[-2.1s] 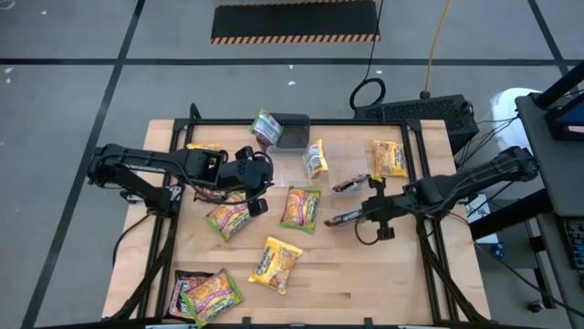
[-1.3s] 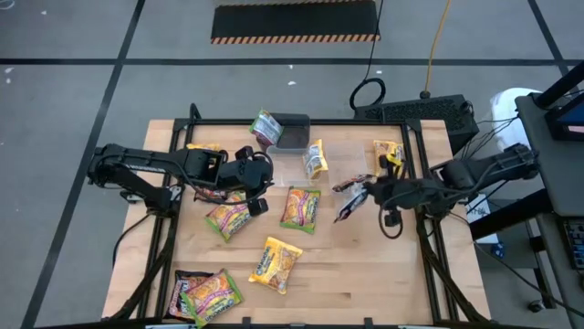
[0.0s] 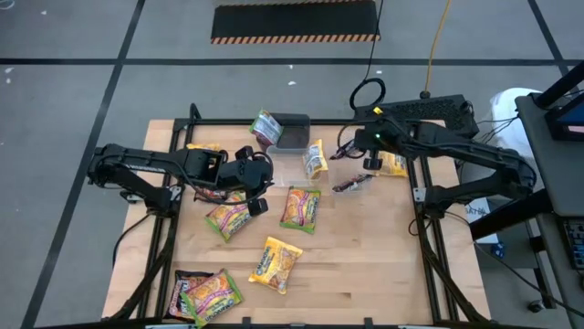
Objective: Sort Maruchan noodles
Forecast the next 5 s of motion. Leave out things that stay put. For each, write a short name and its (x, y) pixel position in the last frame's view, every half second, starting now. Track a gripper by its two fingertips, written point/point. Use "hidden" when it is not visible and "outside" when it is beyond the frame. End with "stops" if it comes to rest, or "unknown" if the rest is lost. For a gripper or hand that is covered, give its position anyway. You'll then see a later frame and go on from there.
black noodle packet: (347, 149) (348, 158) (349, 162) stops
robot's left gripper: (272, 179)/(274, 183) (272, 179)/(273, 183) (273, 171)/(274, 175) (285, 162)/(286, 167) (289, 162)/(289, 163) (309, 149)/(310, 155) (334, 161)/(334, 166) (343, 160)/(344, 165) (352, 164)/(353, 169) (352, 155)/(354, 160) (354, 150)/(356, 155)
robot's right gripper: (361, 134)/(361, 134) (364, 144)/(364, 144) (364, 149)/(364, 149) stops

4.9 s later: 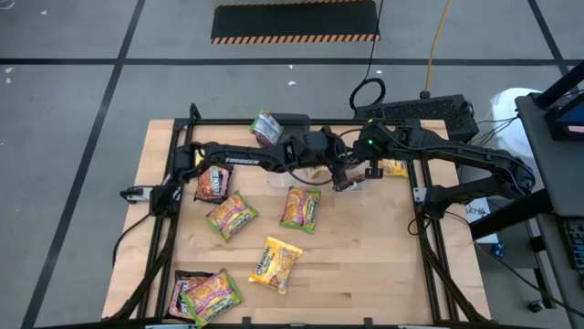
black noodle packet: (349, 164) (349, 164) (349, 164) (349, 164) (349, 164) (349, 164) (349, 163) (349, 163) (349, 164) (353, 169) (356, 174)
robot's left gripper: (354, 150)/(356, 155) (358, 152)/(359, 156) (357, 153)/(358, 158) (359, 153)/(360, 158) (353, 144)/(355, 149) (356, 149)/(357, 154) (356, 147)/(357, 151) (358, 149)/(359, 154) (358, 150)/(358, 151) (354, 158)/(354, 159) (352, 173)/(352, 173)

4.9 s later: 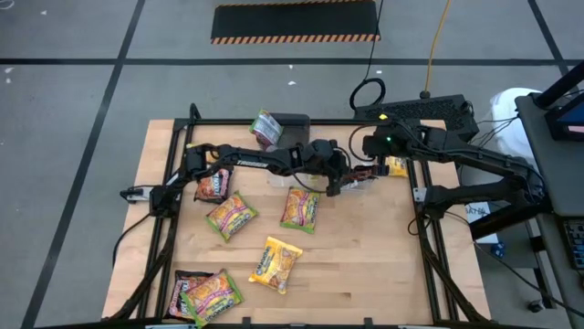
robot's left gripper: (352, 171)/(352, 171) (351, 174)/(351, 174) (350, 174)/(350, 174) (350, 177)/(350, 177) (350, 178)/(350, 182) (350, 170)/(350, 174) (319, 168)/(319, 172) (274, 183)/(274, 188) (248, 189)/(248, 194) (236, 212)/(237, 217) (247, 248)/(248, 252)
robot's right gripper: (365, 142)/(365, 142) (366, 143)/(366, 143) (368, 144)/(368, 144) (367, 144)/(367, 144) (367, 144)/(367, 144) (368, 143)/(368, 143) (373, 152)/(373, 152) (369, 176)/(369, 176) (347, 202)/(347, 202) (338, 211)/(338, 211) (339, 206)/(339, 206)

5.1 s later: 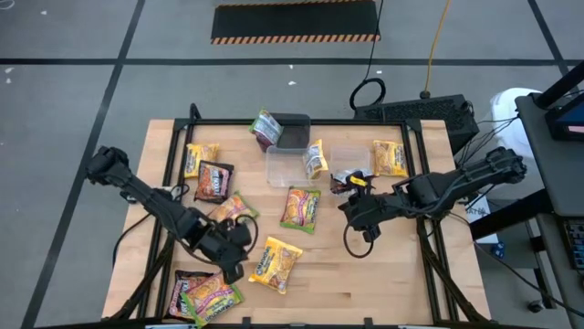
yellow noodle packet: (276, 265) (276, 265) (276, 265) (276, 265) (276, 265) (275, 265) (273, 264) (277, 261) (281, 257) (290, 249) (300, 239)
robot's left gripper: (248, 256)/(248, 260) (247, 265)/(247, 266) (252, 260)/(253, 265) (252, 276)/(252, 283) (254, 276)/(254, 283) (255, 279)/(255, 285) (258, 280)/(259, 286) (262, 270)/(264, 275) (264, 271)/(264, 271) (273, 261)/(273, 261) (290, 251)/(290, 251)

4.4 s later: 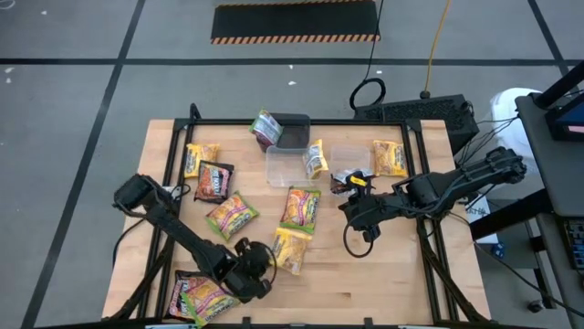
yellow noodle packet: (288, 250) (298, 241) (307, 232) (309, 214) (300, 181) (295, 165) (295, 168) stops
robot's left gripper: (271, 264)/(271, 264) (286, 253)/(286, 253) (298, 233)/(298, 233) (307, 213)/(307, 213) (298, 179)/(298, 179) (296, 161)/(296, 161) (298, 167)/(298, 167) (300, 171)/(300, 171) stops
robot's right gripper: (339, 206)/(339, 206) (339, 206)/(339, 206) (339, 206)/(339, 206) (339, 206)/(339, 206) (337, 202)/(337, 202) (334, 198)/(334, 198) (330, 184)/(329, 179) (322, 178)/(322, 171) (318, 175)/(317, 168) (320, 167)/(320, 160) (319, 164)/(319, 163)

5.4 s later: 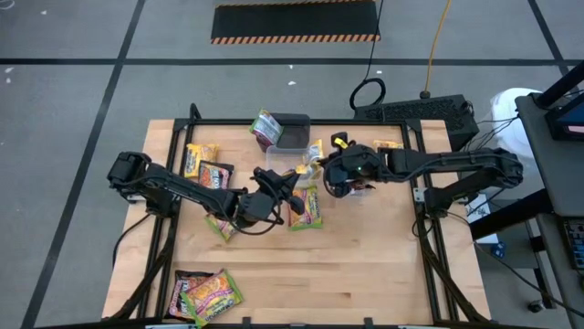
yellow noodle packet: (297, 171) (307, 156) (313, 143) (308, 149) (303, 152) (304, 154) (305, 156) (305, 159) stops
robot's left gripper: (300, 172)/(300, 172) (299, 163)/(299, 163) (307, 162)/(307, 162) (312, 164)/(312, 164) (309, 160)/(309, 160) (311, 160)/(311, 160) (311, 161)/(311, 161) (311, 163)/(311, 163) (313, 167)/(313, 167) stops
robot's right gripper: (317, 162)/(317, 162) (315, 150)/(315, 150) (312, 142)/(312, 142) (302, 146)/(302, 146) (303, 145)/(303, 145) (303, 148)/(303, 148) (305, 149)/(305, 149) stops

